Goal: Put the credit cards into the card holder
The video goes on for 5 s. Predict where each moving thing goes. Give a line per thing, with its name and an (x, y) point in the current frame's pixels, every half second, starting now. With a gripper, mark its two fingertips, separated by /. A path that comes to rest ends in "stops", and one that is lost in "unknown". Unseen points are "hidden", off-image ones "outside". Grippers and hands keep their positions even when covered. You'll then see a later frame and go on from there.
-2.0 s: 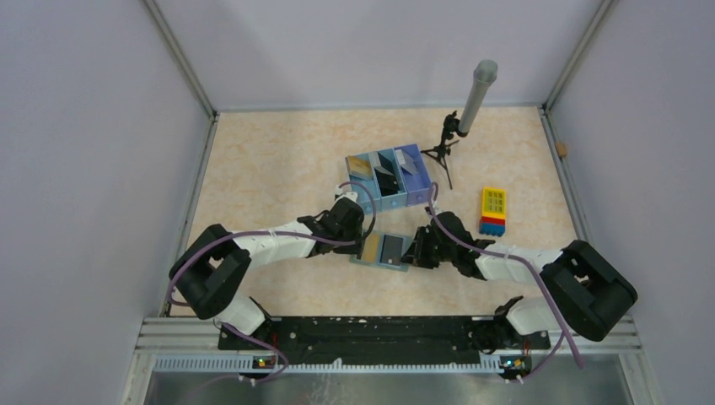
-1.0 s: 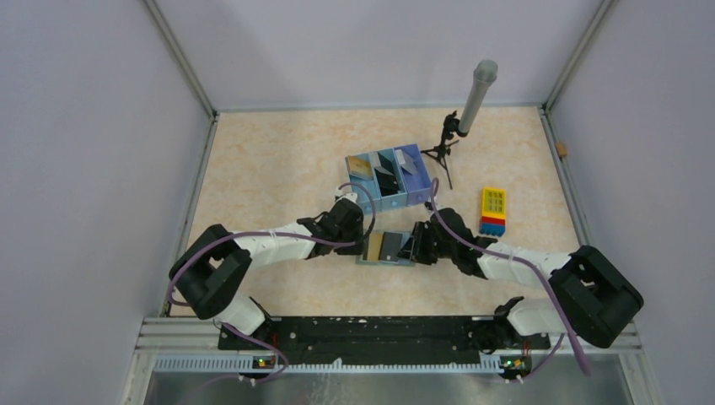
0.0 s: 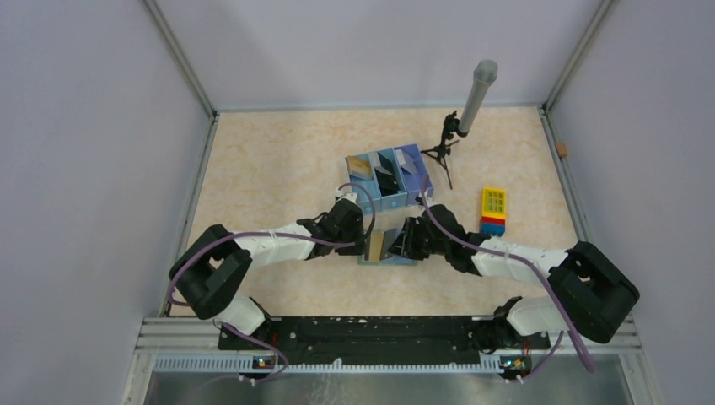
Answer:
robot's left gripper: (359, 249)/(366, 249) (360, 250)/(367, 250) (360, 250)/(366, 250) (360, 250)/(366, 250) (361, 250)/(367, 250) (361, 250)/(367, 250) (361, 250)/(367, 250) (361, 249)/(366, 249) (333, 233)/(361, 230) (294, 207)/(323, 201) (275, 205)/(307, 203)
robot's right gripper: (387, 250)/(392, 251) (386, 249)/(391, 250) (387, 248)/(389, 248) (387, 246)/(387, 246) (385, 244)/(385, 244) (383, 245)/(384, 245) (384, 245)/(385, 245) (378, 253)/(389, 253) (385, 225)/(406, 223) (383, 179)/(400, 175) (375, 171)/(390, 166)

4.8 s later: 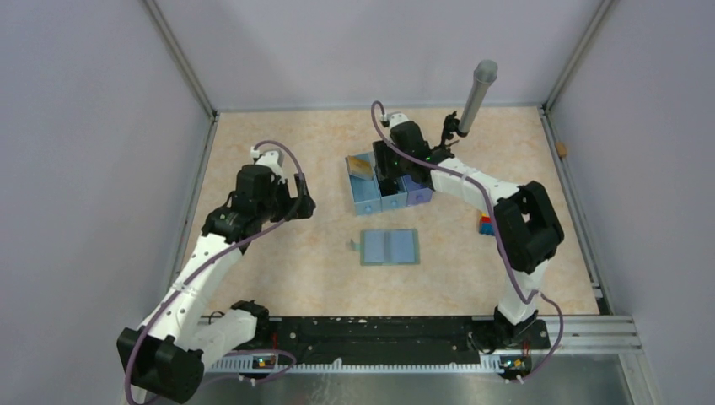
black credit card: hidden hidden hidden hidden hidden hidden hidden (379, 151) (382, 147) (398, 148) (402, 228)
robot's left gripper: (281, 207)/(312, 204) (274, 205)/(307, 203) (275, 205)/(307, 203) (277, 206)/(309, 204) (278, 206)/(310, 205) (278, 207)/(310, 205) (279, 207)/(311, 205) (280, 207)/(311, 206) (280, 207)/(311, 206) (298, 215)/(325, 214) (338, 248)/(362, 245)
robot's right gripper: (377, 170)/(393, 166) (370, 168)/(387, 162) (368, 167)/(382, 163) (369, 165)/(379, 163) (367, 166)/(378, 163) (366, 165)/(377, 162) (367, 160)/(375, 158) (370, 155)/(374, 154) (380, 151)/(380, 151) (402, 138)/(402, 138) (406, 229)/(406, 229)

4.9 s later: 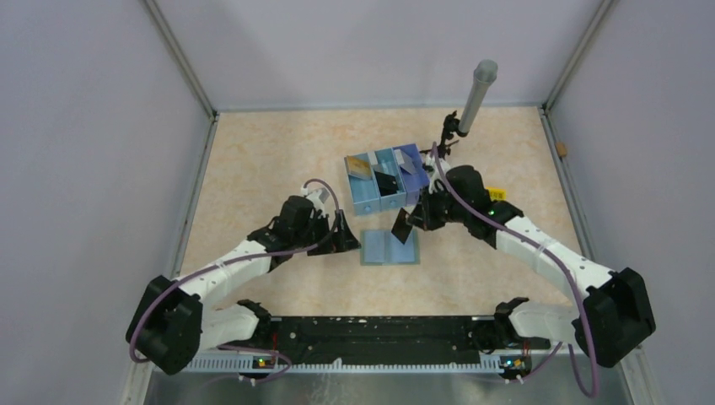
black credit card: (402, 226) (398, 240) (396, 247) (394, 251) (392, 254) (389, 251) (384, 247) stops
robot's left gripper: (335, 248)/(359, 244) (339, 252)/(360, 250) (342, 250)/(358, 248) (345, 249)/(358, 248) (352, 248)/(360, 247) (355, 249)/(361, 249) (359, 248)/(362, 247) (361, 247)/(362, 247) (365, 251)/(365, 251) stops
robot's right gripper: (407, 219)/(407, 219) (403, 245)/(403, 245) (403, 240)/(403, 240) (402, 243)/(402, 243) (400, 248)/(400, 248) (396, 243)/(396, 243) (392, 241)/(392, 241) (390, 239)/(390, 239) (390, 229)/(399, 231) (397, 233)/(408, 235) (395, 238)/(403, 240)

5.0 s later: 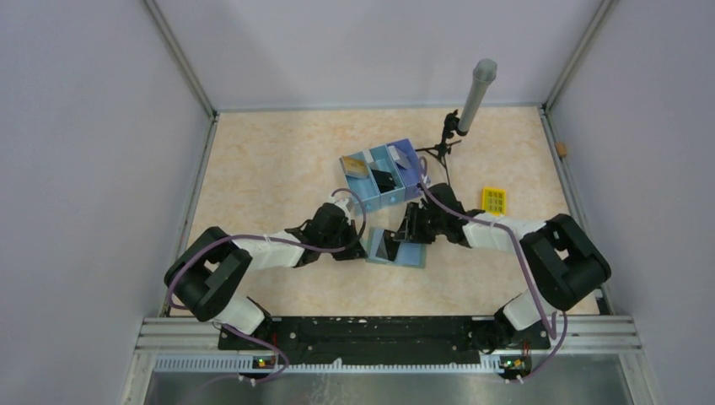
robot's right gripper: (395, 238)/(403, 240) (393, 236)/(396, 236) (391, 236)/(393, 236) (391, 238)/(391, 238) (387, 236)/(389, 236) (390, 233)/(399, 234) (387, 252)/(394, 252) (385, 255)/(390, 256) (382, 253)/(386, 254) stops

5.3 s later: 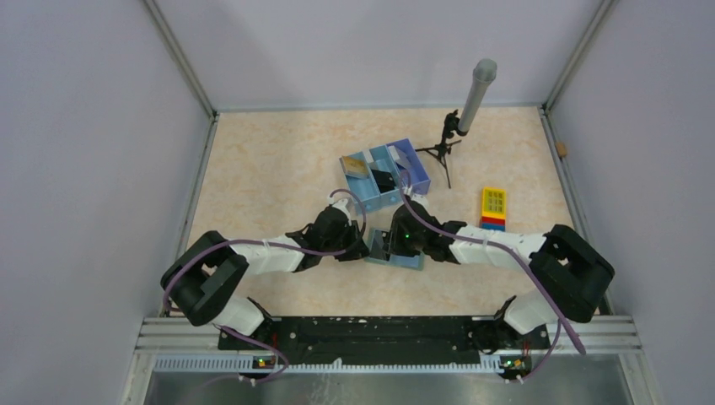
robot's left gripper: (365, 253)/(370, 253) (366, 254)/(371, 254) (366, 255)/(371, 255) (356, 253)/(377, 251) (308, 210)/(335, 205) (285, 203)/(315, 202) stops
robot's right gripper: (384, 248)/(390, 249) (387, 251)/(393, 252) (384, 249)/(387, 249) (382, 242)/(396, 242) (391, 172)/(414, 170) (384, 159)/(404, 154) (385, 162)/(402, 157) (385, 161)/(400, 157) (384, 157)/(396, 154) (389, 153)/(395, 151) (398, 146)/(399, 145)

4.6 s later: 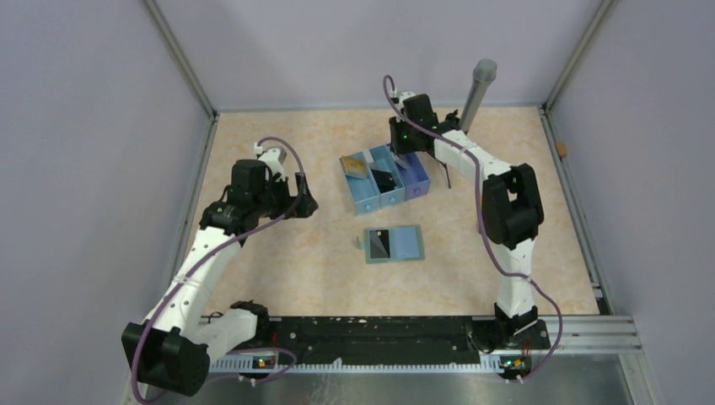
silver credit card with black stripe: (399, 149) (403, 145) (409, 141) (403, 206) (394, 260) (388, 260) (386, 255) (385, 249) stops
robot's left gripper: (286, 206)/(316, 205) (288, 207)/(317, 206) (310, 211)/(336, 214) (368, 238)/(385, 250) (395, 263)/(395, 263) (388, 265)/(388, 265) (391, 255)/(391, 255) (388, 250)/(388, 250) stops
robot's right gripper: (390, 150)/(394, 149) (401, 143)/(401, 143) (415, 134)/(415, 134) (402, 228)/(402, 228) (396, 251)/(396, 251) (399, 235)/(413, 231) (421, 238)/(431, 238) (420, 239)/(428, 239) stops

